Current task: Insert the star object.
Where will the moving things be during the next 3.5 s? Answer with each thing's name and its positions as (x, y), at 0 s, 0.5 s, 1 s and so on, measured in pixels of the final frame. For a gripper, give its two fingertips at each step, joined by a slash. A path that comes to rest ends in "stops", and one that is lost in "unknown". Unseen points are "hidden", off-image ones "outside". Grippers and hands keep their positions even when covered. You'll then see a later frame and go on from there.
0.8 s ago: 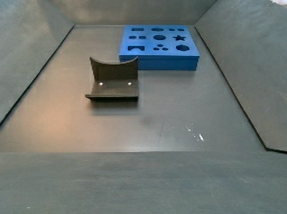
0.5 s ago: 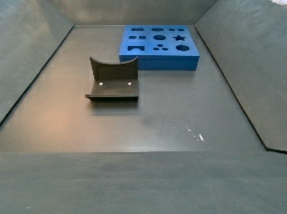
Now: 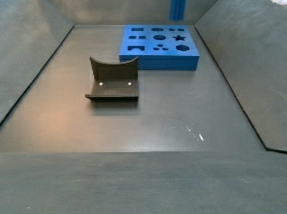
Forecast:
blue star peg: (178, 3) (183, 16) (182, 19) (182, 23) (182, 26) (181, 30) stops
robot gripper: outside (177, 0)/(193, 1) (177, 4)/(192, 5) (177, 7)/(192, 9) (178, 11)/(191, 14) (178, 15)/(190, 18) (178, 16)/(191, 19) (179, 17)/(192, 19)

